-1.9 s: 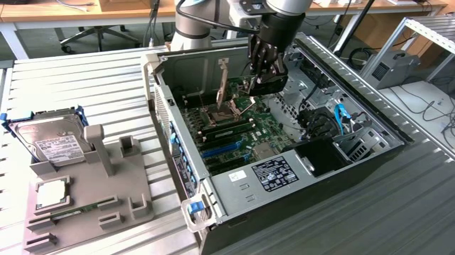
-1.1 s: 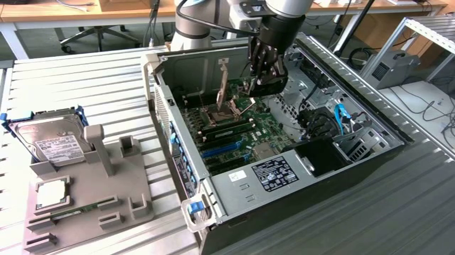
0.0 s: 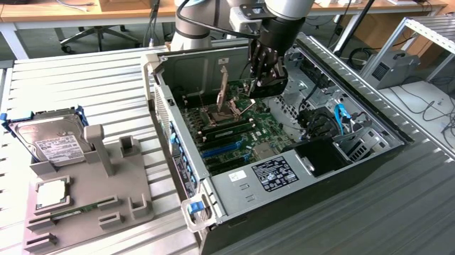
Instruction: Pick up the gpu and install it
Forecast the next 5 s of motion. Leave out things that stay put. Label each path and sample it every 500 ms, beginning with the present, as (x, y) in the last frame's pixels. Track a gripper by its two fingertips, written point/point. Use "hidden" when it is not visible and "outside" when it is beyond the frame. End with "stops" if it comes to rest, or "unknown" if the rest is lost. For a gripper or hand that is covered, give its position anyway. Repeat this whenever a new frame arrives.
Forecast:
black graphics card with metal bracket: (254, 84) (254, 86) (254, 88) (254, 89) (254, 90) (253, 91) (253, 92) (254, 94) (255, 95) stops
gripper: (253, 84)/(256, 90) (253, 86)/(256, 92) (253, 89)/(256, 94) (253, 89)/(256, 95) (253, 90)/(256, 96) (253, 91)/(256, 97) (253, 92)/(256, 98) (253, 93)/(256, 100) (254, 95)/(257, 101) stops

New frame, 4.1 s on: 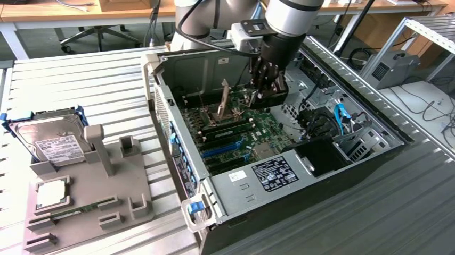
black graphics card with metal bracket: (255, 96) (256, 97) (256, 99) (257, 101) (257, 102) (258, 104) (259, 105) (258, 109) (256, 114) (254, 117) (253, 119)
gripper: (254, 95)/(257, 102) (255, 97)/(258, 103) (255, 99)/(258, 105) (256, 100)/(259, 107) (257, 102)/(260, 109) (257, 104)/(261, 110) (258, 105)/(261, 112) (258, 106)/(262, 113) (257, 114)/(260, 121) (253, 118)/(256, 125) (251, 120)/(254, 127)

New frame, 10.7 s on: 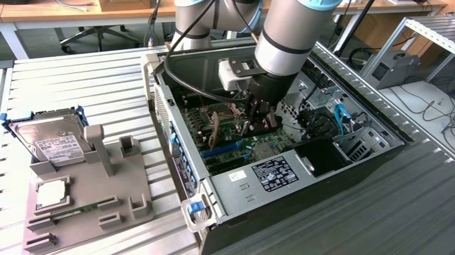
black graphics card with metal bracket: (247, 124) (247, 124) (246, 125) (245, 125) (245, 125) (244, 125) (243, 125) (243, 126) (241, 126) (239, 127) (237, 127)
gripper: (246, 125)/(249, 132) (246, 125)/(249, 132) (245, 126)/(248, 133) (244, 126)/(247, 133) (243, 126)/(247, 133) (243, 126)/(246, 133) (242, 126)/(245, 133) (241, 127)/(244, 134) (241, 127)/(243, 134) (239, 128)/(242, 135) (237, 129)/(240, 136)

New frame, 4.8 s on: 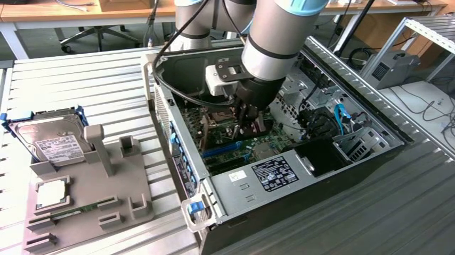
black graphics card with metal bracket: (237, 127) (236, 127) (234, 128) (232, 128) (230, 129) (227, 130) (225, 131) (223, 132) stops
gripper: (237, 128)/(240, 135) (236, 129)/(239, 136) (235, 130)/(238, 137) (232, 128)/(236, 135) (229, 129)/(232, 136) (227, 131)/(230, 137) (224, 132)/(227, 139) (223, 133)/(226, 140) (222, 134)/(225, 141) stops

